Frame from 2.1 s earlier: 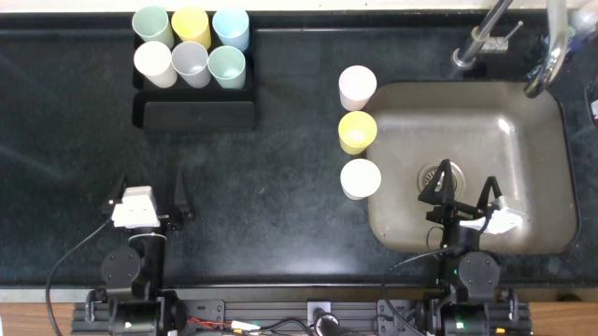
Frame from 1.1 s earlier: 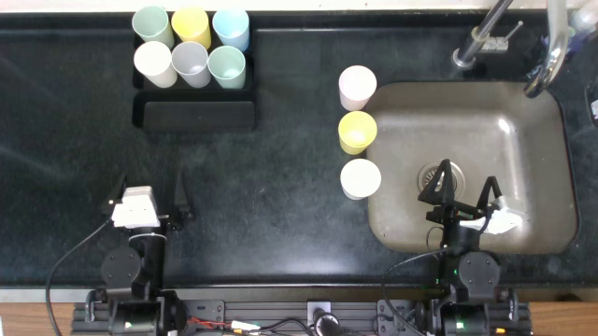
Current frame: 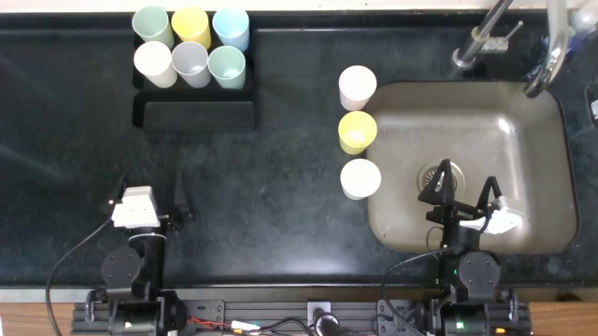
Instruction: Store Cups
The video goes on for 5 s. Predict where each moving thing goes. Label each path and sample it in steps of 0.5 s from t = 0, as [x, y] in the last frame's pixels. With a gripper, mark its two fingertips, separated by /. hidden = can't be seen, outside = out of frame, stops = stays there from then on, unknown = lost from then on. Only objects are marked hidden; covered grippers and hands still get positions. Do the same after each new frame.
pink cup: [357, 88] [357, 88] [357, 88] [357, 88] [356, 88] [319, 84] [156, 62] [144, 106] [151, 102] stops
robot's left gripper: [125, 176]/[177, 172] [165, 99]/[210, 92] [308, 64]/[354, 74] [308, 70]/[351, 79] [310, 78]/[352, 86] [335, 77]/[336, 77] [133, 47]/[134, 47] [124, 115]/[124, 115] [132, 109]/[133, 109] stops

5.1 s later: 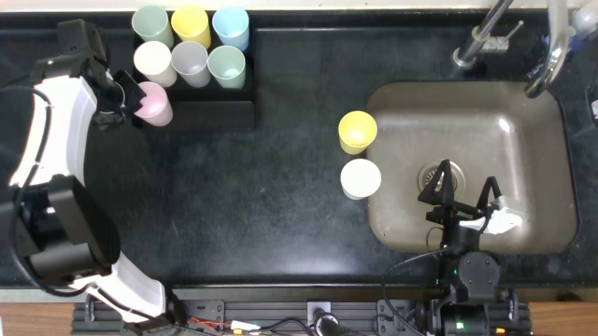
yellow cup: [357, 133] [357, 133] [357, 133] [357, 133] [352, 132] [346, 132] [272, 78] [200, 83] [190, 94] [192, 100] [194, 103]
robot's left gripper: [127, 113]/[132, 108] [110, 116]/[146, 86] [277, 89]/[325, 92] [306, 116]/[349, 123] [309, 122]/[351, 128] [329, 126]/[329, 126] [240, 80]/[240, 80] [162, 87]/[162, 87] [170, 103]/[170, 103] [174, 107]/[175, 107] [171, 110]/[176, 107]

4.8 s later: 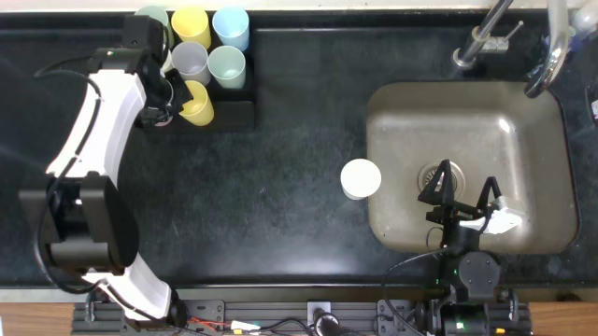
robot's left gripper: [174, 108]/[174, 108] [156, 120]/[190, 102] [146, 116]/[186, 93] [96, 157]/[146, 127] [90, 176]/[143, 163] [132, 173]/[185, 174] stops

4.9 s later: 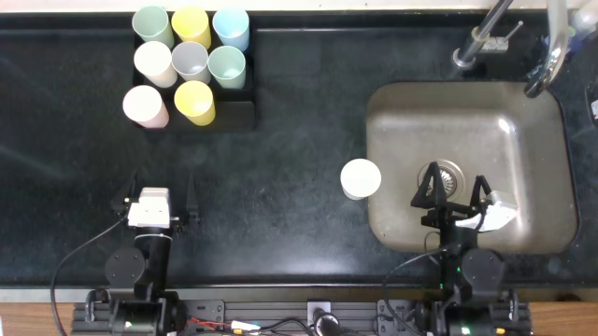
white cup: [360, 179] [360, 179] [360, 179] [360, 179] [360, 179] [362, 180] [300, 90] [251, 95] [240, 101] stops
robot's right gripper: [435, 164]/[480, 175] [396, 145]/[455, 136] [365, 179]/[408, 152] [366, 172]/[406, 149] [366, 183]/[404, 159] [377, 171]/[378, 171] [321, 70]/[321, 70] [263, 88]/[263, 88] [258, 91]/[258, 91] stops

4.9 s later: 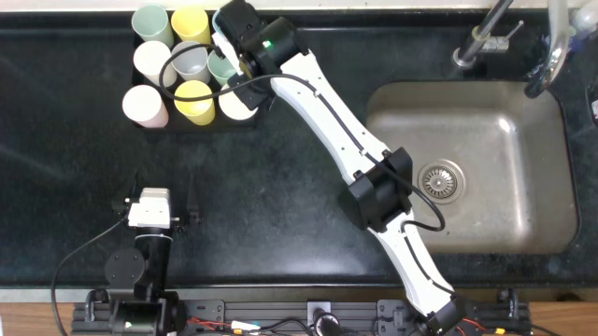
robot's right gripper: [257, 91]/[257, 91] [258, 99]/[258, 99] [256, 98]/[256, 98] [243, 113]/[272, 88] [247, 83]/[284, 59] [310, 37]/[364, 23] [425, 116]/[480, 135] [472, 127]/[511, 159] [480, 146]/[515, 175] [491, 164]/[520, 194] [493, 167]/[522, 198]

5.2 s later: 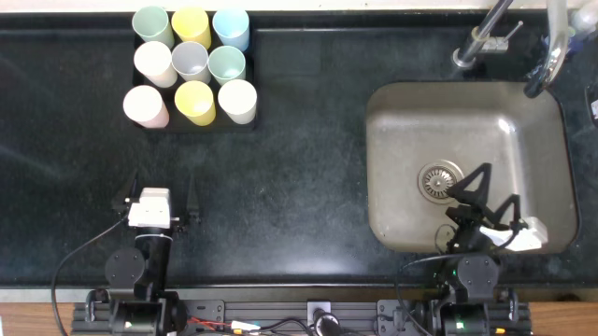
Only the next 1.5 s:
robot's right gripper: [485, 164]/[513, 192] [416, 167]/[465, 168] [419, 167]/[472, 167] [419, 167]/[472, 167]

